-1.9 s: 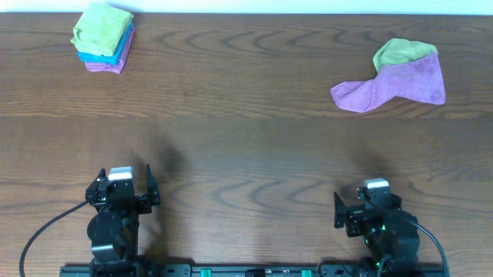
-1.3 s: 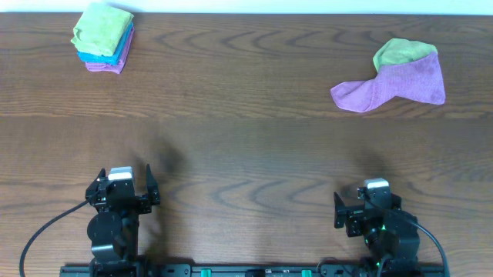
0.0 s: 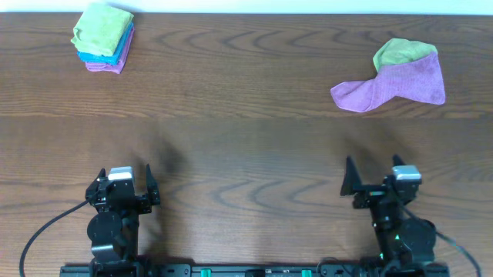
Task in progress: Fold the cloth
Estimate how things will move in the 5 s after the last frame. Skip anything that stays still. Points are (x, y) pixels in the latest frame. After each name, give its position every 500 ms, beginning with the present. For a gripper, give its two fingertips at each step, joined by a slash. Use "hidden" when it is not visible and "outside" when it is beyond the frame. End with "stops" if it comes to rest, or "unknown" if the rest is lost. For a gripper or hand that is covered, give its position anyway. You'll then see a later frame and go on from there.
purple cloth: (397, 85) (397, 85) (397, 85) (397, 85) (397, 85) (397, 85) (397, 85) (395, 84) (344, 68) (225, 37) (248, 99)
robot's right gripper: (351, 156)/(393, 155) (363, 99)/(401, 106) (352, 68)/(385, 73) (354, 79)/(382, 91) (367, 89)/(395, 99) (375, 95)/(392, 100) (375, 102)/(385, 105) (382, 103)/(382, 103) (364, 58)/(364, 58) (255, 18)/(255, 18) (280, 47)/(318, 38)

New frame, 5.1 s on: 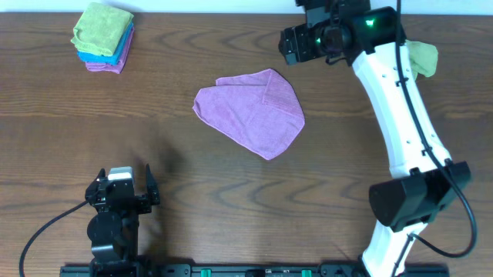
purple cloth: (253, 112) (253, 112) (253, 112) (255, 112) (268, 110) (277, 109) stops
robot's right gripper: (281, 47)/(308, 40) (260, 97)/(279, 88) (268, 99)/(285, 91) (277, 102)/(277, 102) (315, 88)/(316, 88) (319, 78)/(321, 78) (283, 64)/(283, 64) (257, 69)/(257, 69) (249, 94)/(249, 94) (231, 106)/(231, 106) (230, 124)/(230, 124)

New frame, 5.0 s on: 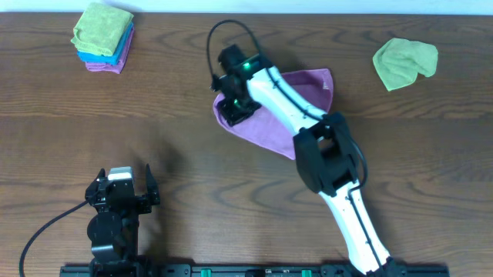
purple cloth: (279, 110) (234, 144) stops
robot's left gripper: (106, 171)/(147, 167) (106, 171)/(147, 167) (106, 171)/(147, 167) (106, 171)/(147, 167) (105, 171)/(147, 167) (148, 164)/(180, 168) (148, 155)/(180, 163) (169, 132)/(199, 139) (186, 92)/(220, 106) (205, 119)/(206, 120) (198, 116)/(199, 116)
robot's right gripper: (230, 124)/(230, 124) (195, 178)/(195, 178) (222, 111)/(222, 111) (284, 142)/(284, 142) (289, 198)/(327, 179) (283, 202)/(320, 183) (283, 208)/(319, 188) (310, 180)/(352, 163) (316, 179)/(360, 162) (318, 182)/(362, 165) (320, 181)/(364, 164)

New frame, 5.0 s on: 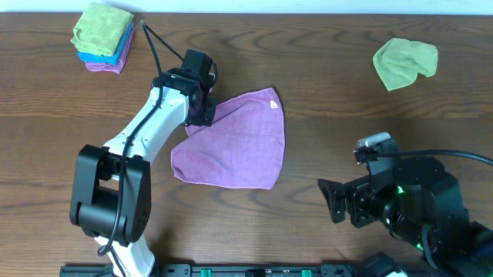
purple cloth: (234, 144) (234, 144) (231, 141) (229, 138) (226, 135) stops
robot's left gripper: (198, 116)/(199, 116) (197, 123)/(197, 123) (197, 117)/(198, 117) (186, 81)/(186, 81) (173, 73)/(174, 73) (156, 126)/(157, 126) (170, 161)/(171, 161) (170, 177)/(171, 177) (168, 173)/(168, 173) (167, 170)/(168, 170) (161, 174)/(167, 172)
robot's right gripper: (320, 181)/(364, 164) (320, 181)/(364, 164) (316, 183)/(358, 168) (305, 188)/(345, 173) (293, 166)/(329, 157) (281, 173)/(305, 169) (268, 160)/(288, 158) (250, 173)/(265, 170) (253, 186)/(265, 187) (259, 187)/(275, 187) (259, 192)/(276, 192)

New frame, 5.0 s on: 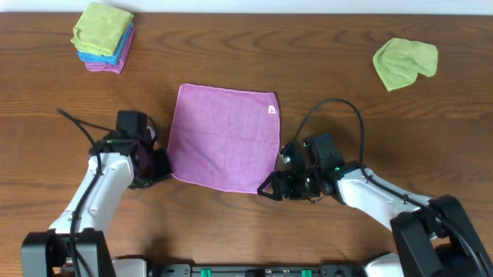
purple cloth: (224, 138) (224, 138) (224, 138) (224, 138) (224, 138) (224, 138) (224, 138) (228, 137) (237, 134) (240, 121) (240, 118)
robot's left gripper: (161, 174)/(167, 172) (163, 171)/(179, 163) (174, 168)/(174, 168) (177, 166)/(177, 165) (177, 166)/(177, 166) (177, 166)/(177, 166) (177, 166)/(177, 166) (177, 166)/(178, 165) (189, 150)/(190, 150) (192, 118)/(192, 118) (194, 100)/(195, 99)
robot's right gripper: (259, 192)/(276, 192) (259, 193)/(276, 193) (261, 196)/(277, 197) (253, 186)/(272, 185) (247, 180)/(263, 182) (249, 195)/(261, 198) (256, 190)/(266, 192) (265, 193)/(265, 193) (282, 180)/(282, 180) (286, 145)/(286, 145) (283, 117)/(283, 117)

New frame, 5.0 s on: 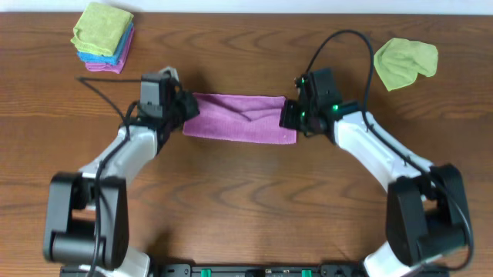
purple cloth: (240, 118) (240, 105) (241, 109) (241, 110) (241, 111) (241, 113) (241, 116) (241, 116) (241, 116) (241, 116) (246, 119)
robot's left gripper: (194, 100)/(195, 99) (195, 81)/(196, 81) (193, 98)/(194, 97) (190, 83)/(190, 83) (200, 97)/(200, 97) (197, 113)/(198, 113) stops
robot's right gripper: (283, 117)/(283, 117) (281, 98)/(281, 98) (281, 112)/(285, 114) (289, 104)/(289, 104) (283, 107)/(283, 107) (285, 103)/(285, 103) (285, 114)/(285, 114) (298, 82)/(323, 88) (291, 103)/(303, 113) (276, 106)/(285, 114) (285, 118)/(285, 118)

